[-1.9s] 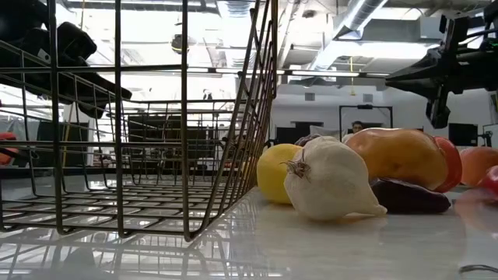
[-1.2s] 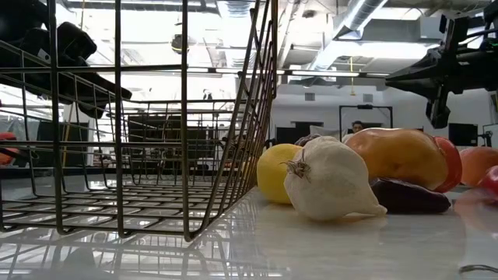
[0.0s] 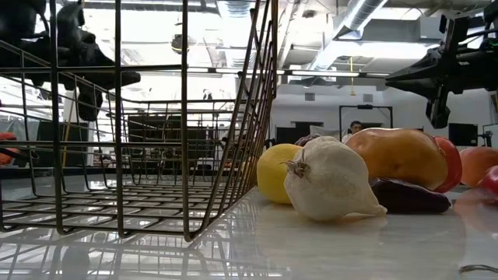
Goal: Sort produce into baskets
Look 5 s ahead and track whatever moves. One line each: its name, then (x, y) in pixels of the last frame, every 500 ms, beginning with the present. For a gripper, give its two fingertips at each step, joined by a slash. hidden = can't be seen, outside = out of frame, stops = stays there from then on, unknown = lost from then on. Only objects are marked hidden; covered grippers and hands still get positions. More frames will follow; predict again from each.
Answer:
robot's left gripper: (141, 77)/(141, 77) (143, 56)/(143, 56) (143, 61)/(143, 61) (141, 68)/(141, 68) (141, 76)/(141, 76) (162, 6)/(162, 6) (251, 4)/(253, 1) (296, 69)/(298, 63) (288, 117)/(289, 115) (295, 133)/(299, 131) (291, 140)/(295, 143)
robot's right gripper: (385, 82)/(385, 89) (382, 72)/(382, 78) (382, 70)/(382, 77) (385, 57)/(384, 64) (367, 44)/(368, 51) (345, 47)/(345, 53) (363, 41)/(364, 55) (373, 20)/(373, 44) (362, 26)/(364, 49) (355, 30)/(358, 52) (352, 29)/(356, 50)

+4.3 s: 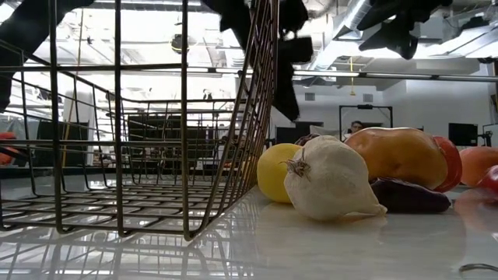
round red fruit: hidden hidden hidden hidden hidden hidden hidden (285, 109) (250, 93) (218, 126) (187, 158)
robot's left gripper: (294, 121)/(297, 119) (292, 141)/(296, 142) (291, 135)/(294, 139) (292, 137)/(296, 137) (294, 145)/(296, 146) (295, 146)/(295, 146) (305, 120)/(305, 120) (292, 74)/(292, 74) (249, 49)/(249, 49) (219, 81)/(221, 80) (219, 51)/(223, 42)
robot's right gripper: (356, 30)/(359, 51) (352, 29)/(356, 51) (351, 27)/(355, 49) (350, 27)/(353, 49) (346, 23)/(350, 45) (346, 23)/(350, 45) (347, 23)/(350, 45) (351, 8)/(353, 31) (340, 24)/(343, 44) (336, 26)/(339, 46) (340, 51)/(341, 70)

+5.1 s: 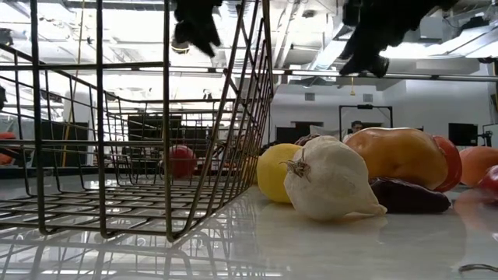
purple grape bunch: (313, 154) (313, 154) (313, 154) (313, 154) (313, 154) (290, 102) (247, 107) (224, 153) (220, 161) stops
robot's left gripper: (212, 55)/(218, 46) (175, 45)/(185, 33) (163, 33)/(172, 19) (164, 39)/(173, 27) (165, 38)/(172, 23) (162, 33)/(170, 19) (168, 29)/(176, 15) stops
robot's right gripper: (339, 60)/(339, 79) (289, 106)/(297, 128) (303, 114)/(302, 136) (319, 138)/(305, 141) (319, 166)/(305, 164) (292, 93)/(291, 102) (232, 54)/(243, 69) (229, 59)/(239, 79) (269, 72)/(276, 89) (273, 131)/(274, 142) (272, 176)/(274, 180)

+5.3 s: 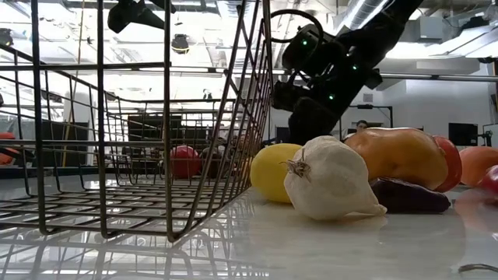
green lime: hidden (295, 124) (247, 71) (215, 100) (187, 148) (176, 168) stops
robot's right gripper: (277, 170)/(279, 173) (277, 115)/(281, 119) (230, 51)/(238, 61) (227, 54)/(237, 71) (262, 83)/(267, 97) (320, 134)/(325, 136) (358, 149)/(358, 146) (352, 157)/(347, 152) (353, 174)/(348, 168) (359, 177)/(358, 176) (320, 122)/(320, 122)

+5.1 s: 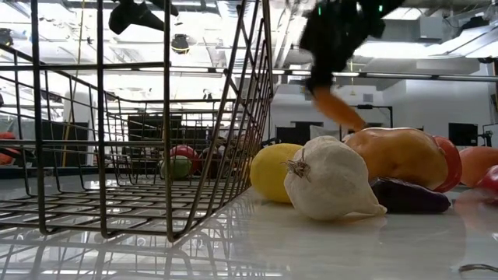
long orange pepper: (337, 108) (282, 83) (228, 58) (179, 171) (190, 177) stops
red pepper: hidden hidden hidden hidden hidden hidden hidden hidden (299, 101) (245, 6) hidden
large red tomato: (434, 164) (434, 164) (434, 164) (434, 164) (434, 164) (437, 164) (445, 165) (451, 166) stops
robot's left gripper: (171, 30)/(178, 17) (176, 25)/(183, 10) (174, 26)/(184, 12) (177, 24)/(186, 4) (178, 23)/(187, 1) (179, 20)/outside (178, 20)/outside (174, 22)/(180, 1) (170, 25)/(179, 1) (171, 21)/outside (170, 20)/outside
robot's right gripper: (300, 86)/(300, 88) outside outside outside (326, 59)/(316, 74) (381, 107)/(359, 124) (397, 147)/(364, 153) (377, 162)/(357, 162) (306, 97)/(302, 104) outside/(250, 18) outside

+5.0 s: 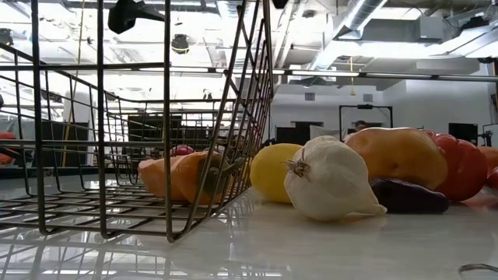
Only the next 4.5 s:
long orange pepper: (190, 177) (159, 179) (128, 181) (122, 182) (132, 182) stops
red pepper: hidden hidden (209, 152) (201, 152) (188, 152) stops
robot's right gripper: outside outside outside/(257, 33) (322, 103)/(307, 118) (297, 125)/(286, 135) (284, 168)/(276, 170) (292, 173)/(286, 172) (259, 77)/(262, 84) (220, 80)/(226, 91) (263, 97)/(269, 107)

